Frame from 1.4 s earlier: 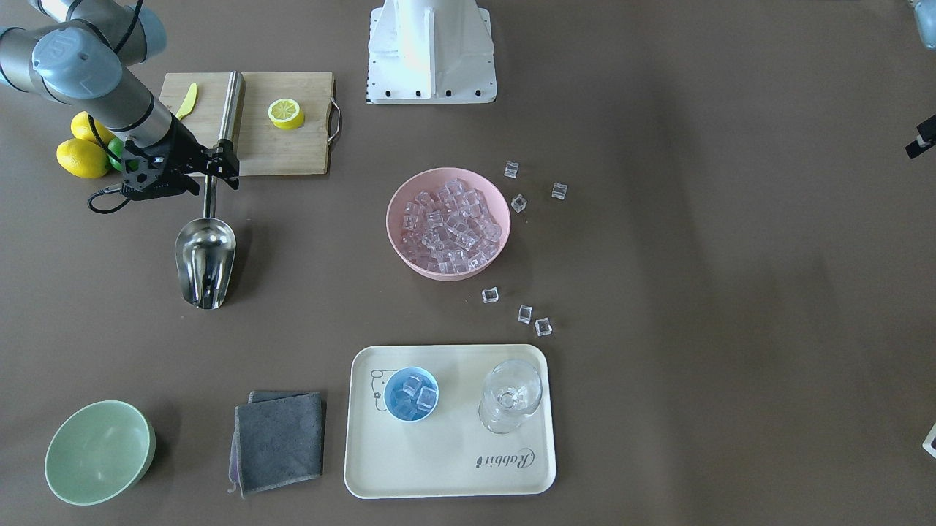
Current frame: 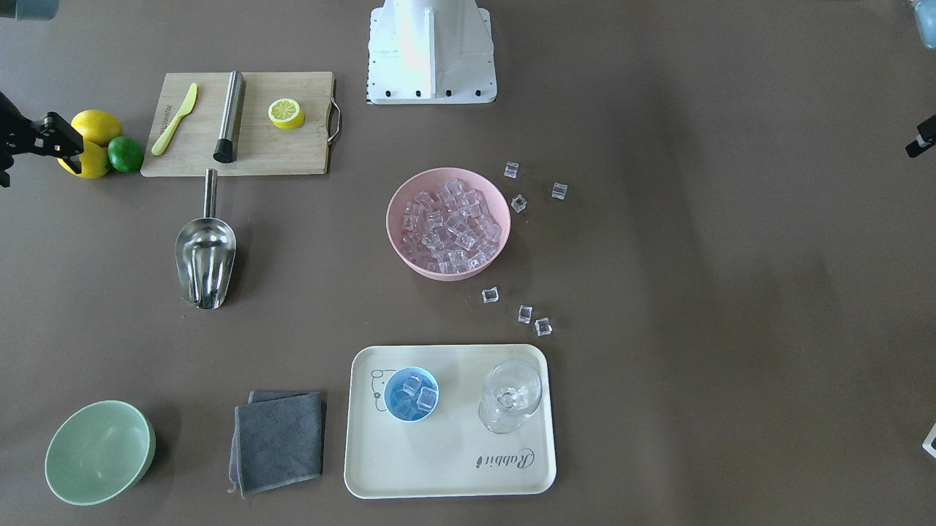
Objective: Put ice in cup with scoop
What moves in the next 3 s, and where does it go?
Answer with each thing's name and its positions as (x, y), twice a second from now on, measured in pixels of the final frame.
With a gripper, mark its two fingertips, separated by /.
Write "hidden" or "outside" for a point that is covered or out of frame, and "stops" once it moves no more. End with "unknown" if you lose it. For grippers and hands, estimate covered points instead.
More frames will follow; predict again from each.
robot's right gripper: (77, 170)/(12, 182) outside outside outside outside stops

